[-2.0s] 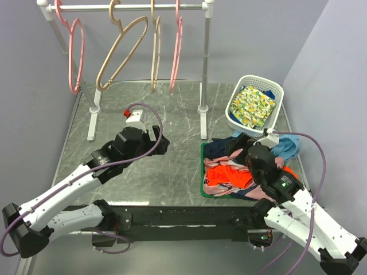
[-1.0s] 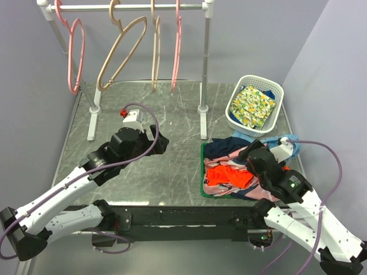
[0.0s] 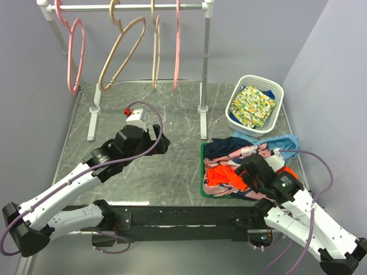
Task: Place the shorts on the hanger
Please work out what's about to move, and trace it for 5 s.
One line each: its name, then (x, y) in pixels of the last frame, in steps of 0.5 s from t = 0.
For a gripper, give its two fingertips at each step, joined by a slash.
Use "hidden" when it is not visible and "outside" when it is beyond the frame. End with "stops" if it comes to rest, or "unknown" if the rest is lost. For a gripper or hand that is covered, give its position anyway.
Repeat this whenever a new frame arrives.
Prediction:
orange shorts: (236, 176) (236, 176) (236, 176) (236, 176) (236, 176) (245, 179) (248, 180) (244, 177) (240, 176) (231, 166) (208, 140)
pink and navy patterned garment: (243, 173) (243, 173) (243, 173) (243, 173) (243, 173) (243, 164) (244, 159) (244, 160) (244, 163) (243, 167) (244, 171)
robot's left gripper: (150, 142)/(169, 142) (149, 144)/(169, 143) (150, 144)/(169, 143) (150, 144)/(170, 143) (150, 143)/(170, 143) (150, 140)/(170, 139) (151, 140)/(171, 139) (190, 155)/(206, 160) (224, 170)/(230, 172) (224, 148)/(224, 148) (201, 94)/(202, 94)
robot's right gripper: (237, 170)/(248, 181) (237, 172)/(249, 184) (238, 170)/(251, 181) (249, 152)/(260, 163) (249, 158)/(249, 158) (259, 134)/(259, 134) (258, 117)/(258, 117) (248, 126)/(249, 127) (250, 150)/(251, 152) (248, 153)/(249, 154) (244, 159)/(244, 159)

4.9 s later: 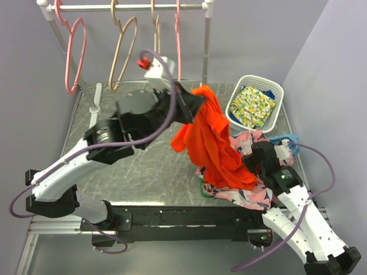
orange shorts: (212, 142) (180, 128) (150, 117) (148, 117) (156, 131) (151, 143) (153, 152) (166, 166) (163, 170) stops
robot's left gripper: (204, 98)/(204, 98) (166, 75)/(167, 75) (136, 62)/(136, 62) (132, 62)/(132, 62) (136, 79)/(136, 79) (139, 104)/(139, 104) (130, 122)/(131, 122) (134, 170)/(139, 167) (144, 153)/(161, 150) (170, 56)/(189, 53) (178, 68)/(195, 69)
robot's right gripper: (245, 158)/(245, 158) (235, 179)/(237, 182) (225, 151)/(234, 162) (220, 128)/(229, 138) (188, 138)/(201, 145) (173, 145)/(185, 151) (185, 143)/(185, 143) (193, 145)/(193, 145) (197, 153)/(197, 153) stops

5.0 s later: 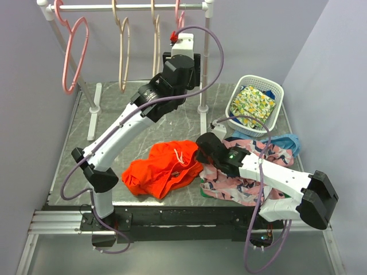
pink plastic hanger: (178, 46) (178, 45) (176, 44) (175, 44) (175, 44) (176, 44) (172, 45) (174, 70) (157, 132) (150, 153) (156, 157)
robot's left gripper: (178, 69)/(195, 69) (164, 56)/(186, 55) (156, 48)/(174, 49) (158, 50)/(171, 52) (162, 57)/(170, 58) (171, 56)/(171, 56) (167, 64)/(167, 64) (165, 85)/(165, 85) (141, 147)/(142, 147) (135, 164)/(135, 164) (141, 167)/(141, 168)
robot's right gripper: (197, 153)/(197, 153) (196, 154)/(196, 154) (195, 156)/(195, 156) (195, 157)/(195, 157) (194, 158)/(194, 158) (194, 159)/(194, 159) (193, 160)/(193, 160) (197, 159)/(197, 159) (196, 136)/(196, 136) (197, 127)/(197, 127) (196, 127)/(196, 127)

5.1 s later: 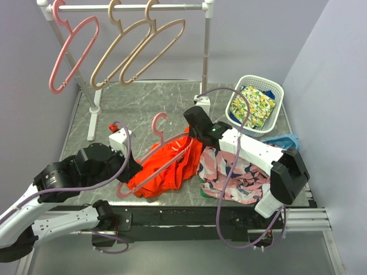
orange shorts: (167, 164) (166, 165) (168, 159) (169, 156) (168, 156) (167, 157) (168, 156) (174, 153) stops
pink plastic hanger: (157, 158) (161, 158) (168, 156) (177, 156) (183, 154) (187, 157) (191, 161) (201, 161) (201, 161) (199, 158) (196, 152)
robot's left gripper: (142, 167)/(142, 167) (152, 166)/(153, 166) (163, 169)/(164, 169) (168, 168)/(168, 168) (175, 170)/(175, 170) (179, 171)/(179, 171) (172, 163)/(190, 172) (173, 176)/(183, 177) (174, 182)/(183, 183) (172, 185)/(172, 185) (170, 188)/(170, 188)
robot's right gripper: (194, 128)/(194, 128) (166, 145)/(166, 145) (167, 148)/(180, 148) (201, 119)/(211, 126) (193, 116)/(203, 124) (201, 131)/(202, 132) (202, 135)/(203, 135) (209, 131)/(210, 131) (209, 132)/(210, 132) (208, 127)/(209, 128) (209, 121)/(210, 121)

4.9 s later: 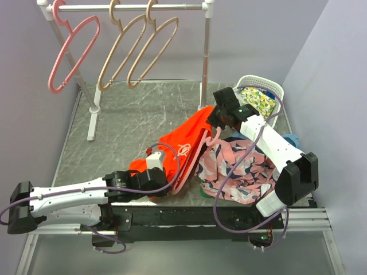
orange shorts: (174, 152) (174, 154) (173, 159) (173, 150) (174, 144) (174, 162) (174, 160) (175, 160) (176, 158) (177, 145) (174, 128)
pink plastic hanger: (196, 152) (193, 152) (189, 152) (189, 139) (187, 131) (183, 148) (183, 147) (184, 146) (183, 141) (177, 127) (169, 101)
robot's left gripper: (170, 188)/(170, 188) (169, 189)/(169, 189) (173, 180)/(173, 180) (171, 161)/(171, 161) (157, 132)/(159, 133) (159, 155)/(170, 160) (149, 169)/(165, 178) (156, 172)/(166, 178) (163, 170)/(164, 171) (159, 164)/(161, 165) (155, 134)/(157, 134)
robot's right gripper: (209, 121)/(210, 122) (212, 120)/(213, 121) (203, 129)/(204, 130) (204, 121)/(205, 122) (201, 102)/(202, 103) (192, 130)/(193, 131) (193, 130)/(194, 131) (193, 130)/(194, 131) (187, 122)/(201, 133) (199, 98)/(215, 110) (222, 92)/(238, 103)

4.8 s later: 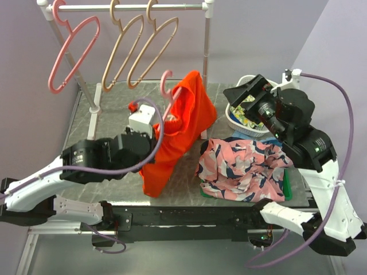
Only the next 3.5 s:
orange shorts: (177, 132) (167, 120) (168, 103) (173, 88) (177, 84) stops
pink plastic hanger: (171, 108) (162, 85) (168, 59) (173, 46) (178, 41) (175, 43) stops
robot's left gripper: (157, 142)/(158, 143) (153, 116)/(155, 116) (163, 87)/(165, 87) (166, 68)/(168, 68) (172, 63)/(174, 64) (171, 61)/(173, 61) (164, 60)/(185, 63) (151, 95)/(174, 102)
robot's right gripper: (224, 90)/(239, 102) (214, 99)/(231, 109) (218, 105)/(235, 115) (216, 107)/(233, 116) (216, 108)/(233, 117) (216, 108)/(232, 118) (215, 109)/(232, 118) (222, 117)/(238, 126)

